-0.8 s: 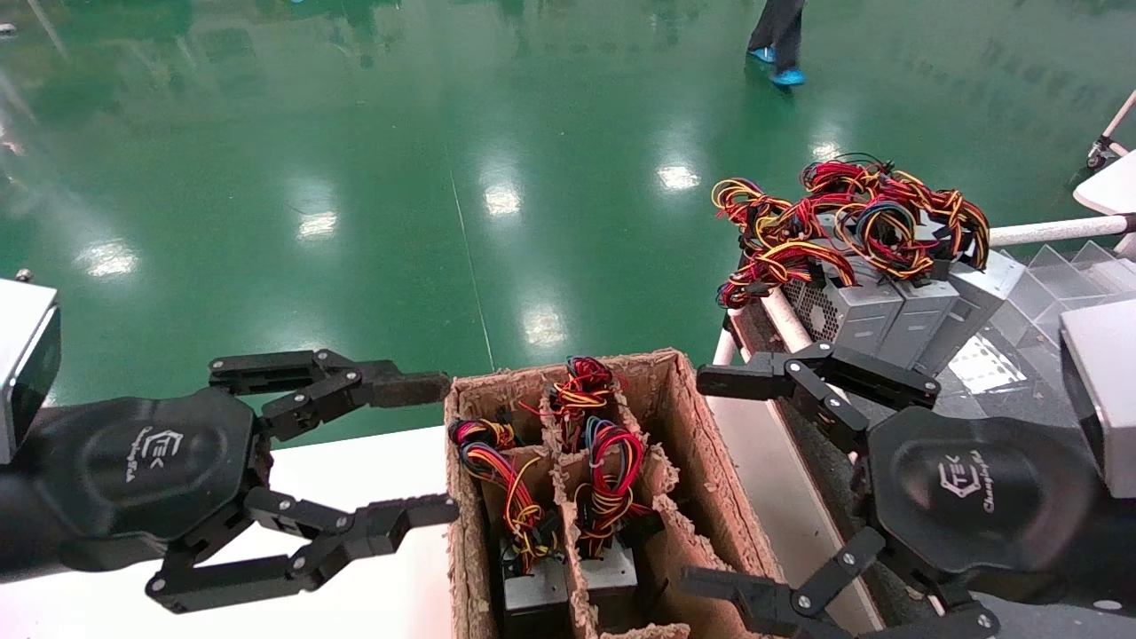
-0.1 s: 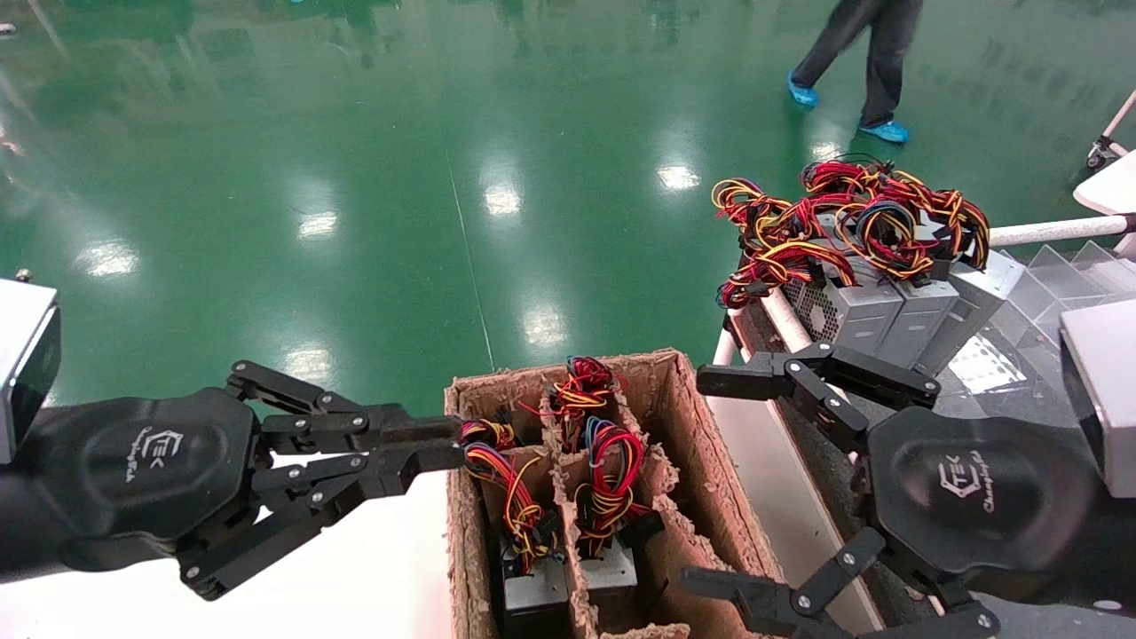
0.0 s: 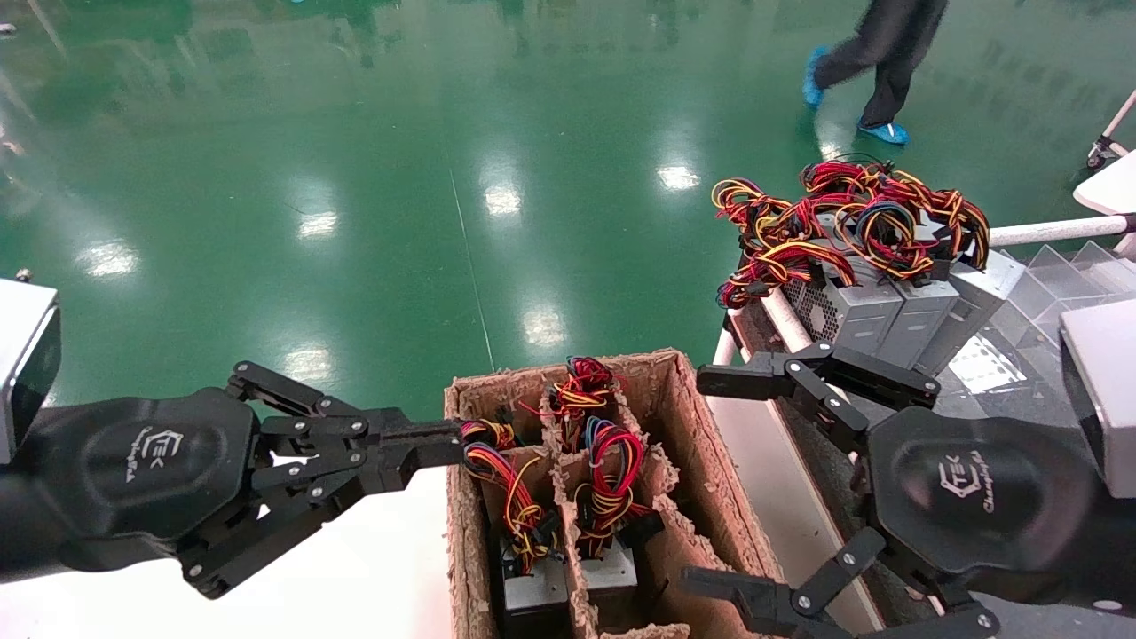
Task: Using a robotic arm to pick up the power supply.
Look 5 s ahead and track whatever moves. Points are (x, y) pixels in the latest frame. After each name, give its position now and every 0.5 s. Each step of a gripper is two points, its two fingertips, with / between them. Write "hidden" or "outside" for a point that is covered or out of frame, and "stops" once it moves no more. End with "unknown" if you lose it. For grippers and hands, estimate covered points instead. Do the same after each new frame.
grey power supply with cables: (605, 536) (605, 536) (605, 536) (605, 536) (605, 536) (605, 536) (608, 534) (618, 518) (661, 449) (827, 348) (1032, 336)
robot's left gripper: (463, 455)/(463, 428) (464, 447)/(464, 436) (462, 465)/(461, 419) (449, 507)/(448, 386) (430, 541)/(432, 365) stops
robot's right gripper: (686, 576)/(696, 417) (687, 563)/(699, 412) (663, 480)/(690, 390) (621, 476)/(651, 413) (606, 485)/(631, 429) (599, 474)/(615, 439) (603, 461)/(609, 449) (605, 433)/(607, 428) (675, 333)/(678, 326) (906, 191)/(910, 185) (1085, 197)/(1091, 192)

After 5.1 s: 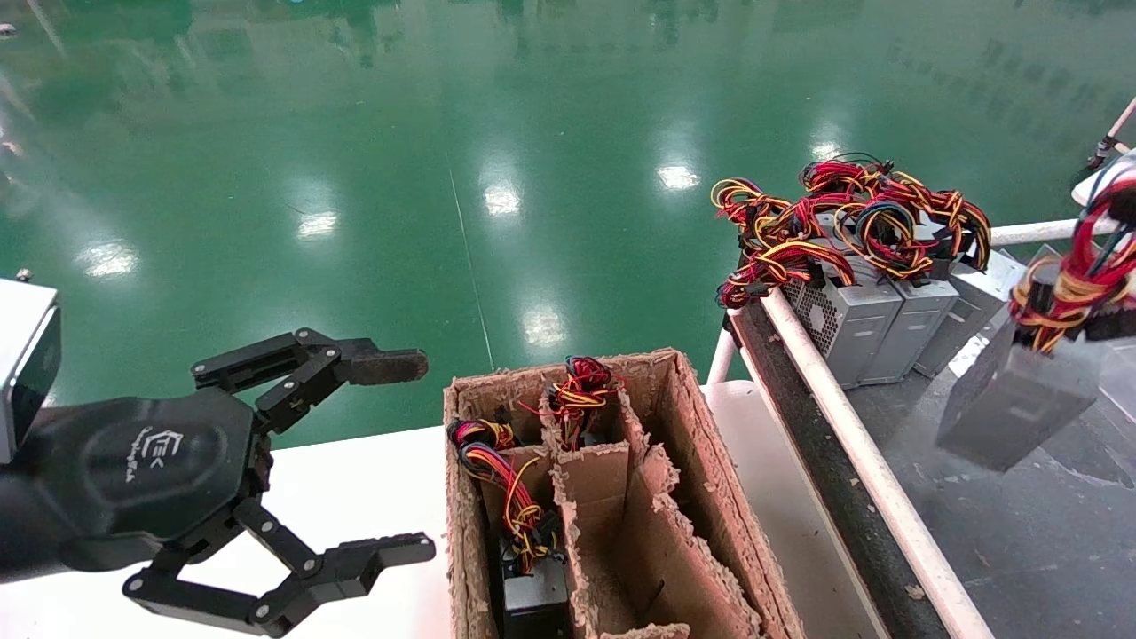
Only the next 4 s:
grey power supply with cables: (1038, 351) (955, 348) (901, 345) stops
robot's right gripper: (1083, 213)/(1088, 208) (989, 242)/(994, 238) (930, 235)/(935, 231) (924, 243)/(933, 235) (931, 247)/(956, 225) (951, 209)/(1002, 163) (903, 232)/(956, 168) (834, 288)/(875, 209) (758, 393)/(784, 289)

